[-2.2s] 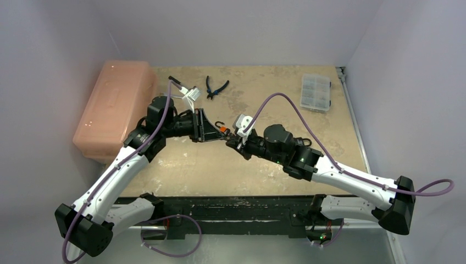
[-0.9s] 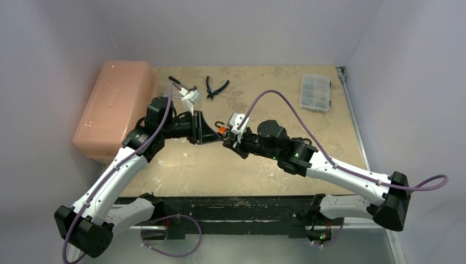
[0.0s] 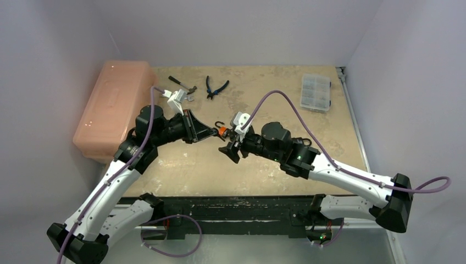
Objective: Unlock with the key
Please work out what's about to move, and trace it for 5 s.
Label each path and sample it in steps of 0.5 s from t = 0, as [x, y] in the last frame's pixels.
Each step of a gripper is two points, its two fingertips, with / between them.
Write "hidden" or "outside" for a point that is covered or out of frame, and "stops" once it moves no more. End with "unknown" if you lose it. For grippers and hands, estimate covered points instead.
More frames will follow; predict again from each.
key with black head: [220, 147] [218, 139] [216, 136] [216, 137] [216, 139] [216, 139] [212, 139] [204, 141] [197, 142] stops
robot's left gripper: [215, 131]/[215, 131] [215, 131]/[215, 131] [215, 131]/[215, 131] [211, 133]/[217, 134] [214, 137]/[217, 138] [216, 138]/[216, 138] [206, 135]/[207, 135] [197, 142]/[197, 142] stops
robot's right gripper: [220, 148]/[228, 132] [219, 141]/[225, 132] [218, 137]/[218, 136] [218, 140]/[218, 140] [218, 142]/[218, 142] [218, 142]/[218, 142] [229, 130]/[249, 121] [271, 130]/[289, 142] [291, 137]/[305, 151] [291, 136]/[304, 150] [295, 138]/[304, 148]

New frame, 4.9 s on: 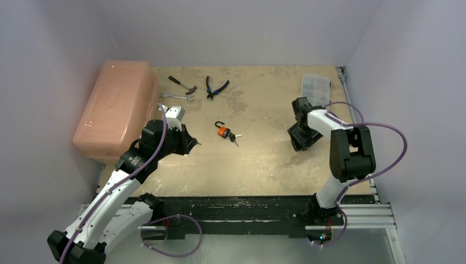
black padlock: [301, 142] [289, 143] hidden hidden [248, 120] [248, 122] [247, 122] [246, 125] [247, 133] [244, 135] [239, 138]
key with black head: [197, 142] [197, 142] [197, 142] [197, 142] [195, 142] [197, 137] [203, 131] [209, 131] [218, 141] [221, 145] [224, 151]
robot's left gripper: [196, 141]/[196, 141] [196, 141]/[196, 141] [196, 141]/[196, 141] [195, 141]/[196, 141] [195, 140]/[195, 141] [195, 136]/[195, 136] [200, 131]/[200, 131] [211, 131]/[211, 131] [216, 142]/[216, 143] [219, 148]/[219, 148] [222, 155]/[222, 155]
robot's right gripper: [294, 138]/[303, 149] [282, 139]/[295, 145] [272, 143]/[286, 141] [271, 146]/[284, 143] [242, 120]/[253, 125] [245, 117]/[247, 127] [247, 113]/[246, 125] [243, 119]/[247, 130] [245, 126]/[252, 138] [237, 124]/[246, 137] [232, 133]/[243, 144]

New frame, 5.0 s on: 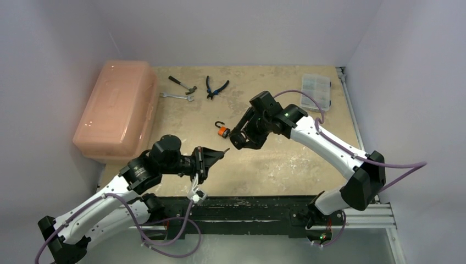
robot's right gripper: [232, 134]/[243, 145] [230, 137]/[242, 147] [229, 141]/[242, 150] stops

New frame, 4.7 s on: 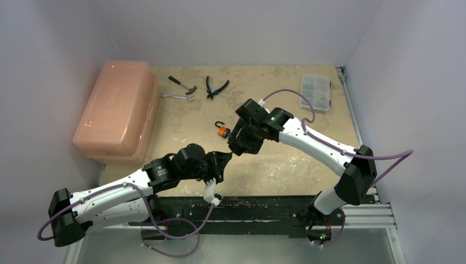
black padlock: [237, 145] [234, 145] [234, 145] [233, 145] [233, 145] [232, 146] [231, 147] [231, 148] [236, 151] [242, 161] [239, 161]
key with black head: [232, 153] [231, 152] [230, 152] [230, 152] [230, 153] [229, 153] [228, 155] [227, 155] [233, 159] [240, 169] [237, 169]
robot's left gripper: [231, 156]/[230, 156] [230, 155]/[230, 155] [230, 155]/[230, 155] [230, 155]/[229, 155] [230, 154]/[230, 154] [232, 153]/[231, 153] [234, 154]/[228, 159] [231, 154]/[228, 161] [219, 137]/[229, 158] [212, 146]/[226, 157] [206, 148]/[222, 158]
robot's right gripper: [230, 143]/[243, 151] [228, 143]/[241, 151] [227, 143]/[240, 151] [226, 143]/[239, 151] [226, 143]/[239, 151] [225, 144]/[239, 152] [225, 144]/[238, 153] [224, 145]/[237, 154] [232, 144]/[245, 152] [238, 162]/[251, 166] [232, 160]/[252, 165]

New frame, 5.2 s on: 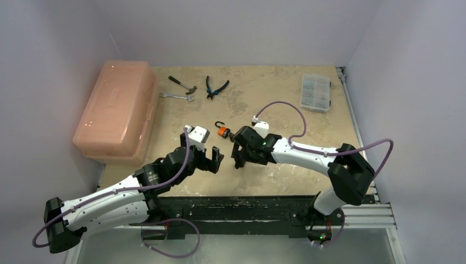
black padlock: [239, 158] [236, 155] [235, 155] [235, 155] [235, 155] [235, 154] [235, 151] [236, 134] [235, 124] [236, 121] [237, 120]
key with black head: [237, 166] [231, 163] [229, 163] [229, 162] [228, 161] [228, 161] [229, 159] [235, 146] [237, 136] stops
robot's left gripper: [204, 146]/[223, 155] [208, 149]/[227, 157] [213, 150]/[231, 158] [228, 147]/[245, 157] [229, 149]/[242, 157] [234, 152]/[240, 157] [231, 151]/[241, 155] [234, 134]/[245, 133] [232, 125]/[243, 122] stops
robot's right gripper: [236, 154]/[255, 159] [231, 148]/[250, 152] [246, 141]/[265, 148] [262, 138]/[280, 146] [264, 139]/[282, 147] [264, 140]/[282, 148] [265, 136]/[283, 143] [254, 140]/[266, 137] [245, 147]/[250, 143] [239, 141]/[244, 139] [238, 140]/[243, 138]

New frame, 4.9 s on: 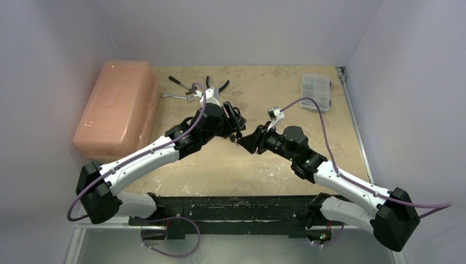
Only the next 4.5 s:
black padlock: [237, 120] [237, 120] [235, 121] [234, 120] [233, 118] [233, 115] [233, 113] [234, 111] [234, 120] [234, 121]
robot's right gripper: [238, 141]/[243, 138] [238, 138]/[239, 138] [237, 138]/[238, 138] [236, 137]/[236, 137] [236, 135]/[236, 135] [236, 131]/[236, 131] [237, 130]/[237, 130] [239, 129]/[239, 129] [243, 128]/[253, 123] [241, 129]/[253, 123]

